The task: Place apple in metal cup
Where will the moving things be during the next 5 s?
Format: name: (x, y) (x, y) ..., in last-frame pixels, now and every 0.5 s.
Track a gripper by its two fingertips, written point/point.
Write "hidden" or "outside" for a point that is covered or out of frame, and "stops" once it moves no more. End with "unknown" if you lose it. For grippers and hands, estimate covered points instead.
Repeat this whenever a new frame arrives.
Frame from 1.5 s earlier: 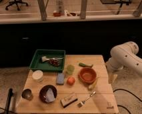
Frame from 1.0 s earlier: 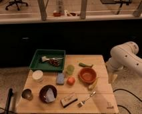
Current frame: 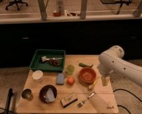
robot's right gripper: (104, 85)/(98, 69) (102, 85)/(94, 70) (99, 85)/(91, 70) (97, 85)/(87, 71) (95, 84)/(85, 71) (93, 83)/(82, 71) (91, 82)/(80, 71) (89, 82)/(78, 71) (88, 82)/(76, 71) (87, 82)/(75, 72) (85, 82)/(73, 73)

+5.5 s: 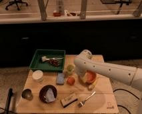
red apple: (71, 81) (71, 81) (71, 81) (71, 81) (71, 81) (72, 81) (72, 82) (69, 82) (66, 82) (62, 82) (59, 82)
robot's right gripper: (84, 82)/(72, 73) (84, 82)/(71, 74) (83, 83)/(71, 75) (81, 84)/(68, 76) (79, 86)/(66, 79) (77, 86)/(68, 81) (73, 83)/(71, 83) (70, 82)/(70, 81) (70, 81)/(69, 81) (67, 81)/(66, 80) (62, 81)/(61, 80)

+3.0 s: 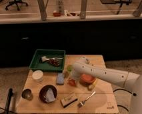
red apple: (72, 82) (69, 82) (66, 82) (62, 82) (59, 82) (55, 82) (52, 82) (49, 82) (45, 82) (42, 82) (39, 83)
robot's right gripper: (73, 83)/(71, 83) (70, 82)/(70, 81) (70, 81)/(69, 81) (67, 81)/(66, 80) (62, 81)/(61, 80) (58, 80)/(57, 80) (55, 80)/(54, 80) (50, 80)/(48, 80) (44, 81)/(43, 81) (40, 82)/(39, 82) (36, 84)/(34, 85)

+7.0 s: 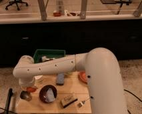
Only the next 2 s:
red apple: (31, 88) (29, 88) (24, 88) (23, 89) (22, 90)
robot's right gripper: (28, 91)/(27, 91) (26, 91)/(25, 91) (21, 91)/(19, 91) (19, 92)/(17, 92) (21, 92)/(13, 94)

